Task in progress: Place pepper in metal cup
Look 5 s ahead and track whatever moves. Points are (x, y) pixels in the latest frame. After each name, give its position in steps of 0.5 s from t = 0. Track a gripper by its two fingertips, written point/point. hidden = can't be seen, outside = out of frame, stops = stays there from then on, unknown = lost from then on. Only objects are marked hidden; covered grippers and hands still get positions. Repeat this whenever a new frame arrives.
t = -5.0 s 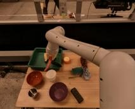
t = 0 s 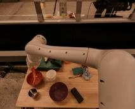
red chili pepper: (34, 75) (34, 76) (34, 77) (34, 79) (34, 80) (35, 81) (35, 82) (35, 83) (35, 84) (35, 85) (35, 86)
robot's right gripper: (33, 68)/(32, 68) (32, 69)/(31, 70) (31, 71)/(30, 72) (31, 73)/(30, 73) (31, 75)/(30, 75) (31, 76)/(30, 77) (31, 78)/(30, 78) (31, 79)/(30, 80) (31, 80)/(30, 80) (31, 81)/(30, 81) (31, 81)/(30, 82)

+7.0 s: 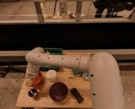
red chili pepper: (36, 87) (36, 87) (36, 87) (35, 89) (33, 91) (33, 92) (34, 92) (35, 91) (34, 94) stops
robot's right gripper: (31, 83)/(30, 84) (31, 84)/(30, 85) (30, 85)/(30, 86) (28, 87)/(28, 88) (27, 89)/(27, 90) (26, 90)/(26, 91) (28, 88)/(26, 94) (30, 84)/(26, 97) (30, 83)/(26, 97) (30, 83)/(26, 96) (29, 82)/(26, 96)

